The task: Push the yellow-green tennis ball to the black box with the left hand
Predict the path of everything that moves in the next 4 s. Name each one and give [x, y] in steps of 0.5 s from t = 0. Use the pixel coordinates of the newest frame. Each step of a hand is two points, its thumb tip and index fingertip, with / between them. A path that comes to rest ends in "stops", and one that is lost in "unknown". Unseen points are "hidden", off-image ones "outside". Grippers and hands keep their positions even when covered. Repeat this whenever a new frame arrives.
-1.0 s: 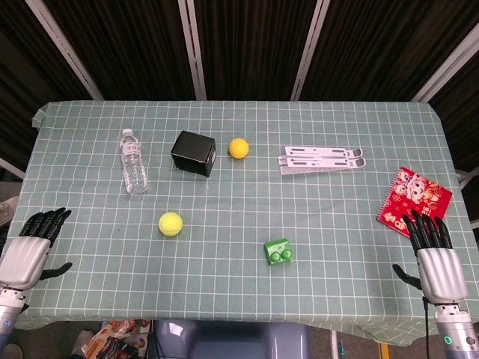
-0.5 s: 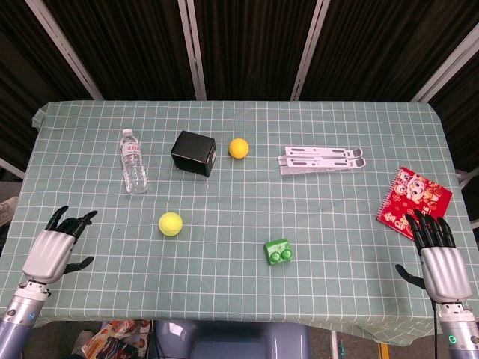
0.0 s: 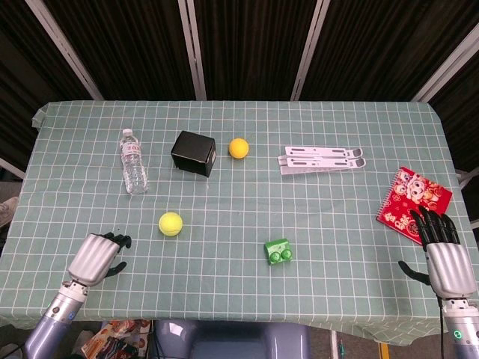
yellow-green tennis ball: [171, 224] [171, 224] [171, 224] [174, 213] [181, 200] [188, 185] [189, 179] [191, 169] [192, 161]
left robot hand: [125, 263]/[128, 247] [152, 262]/[157, 246] [169, 262]/[174, 245] [171, 245]/[174, 234] [172, 230]/[175, 220] [180, 221]/[183, 207] [181, 209]/[186, 191] [187, 206]/[194, 179] [184, 201]/[191, 169]
right robot hand: [400, 262]/[412, 210] [407, 264]/[423, 212] [414, 266]/[433, 213] [416, 266]/[436, 214] [419, 266]/[442, 214] [420, 267]/[442, 215] [421, 269]/[445, 217] [421, 272]/[444, 220] [421, 273]/[443, 221]

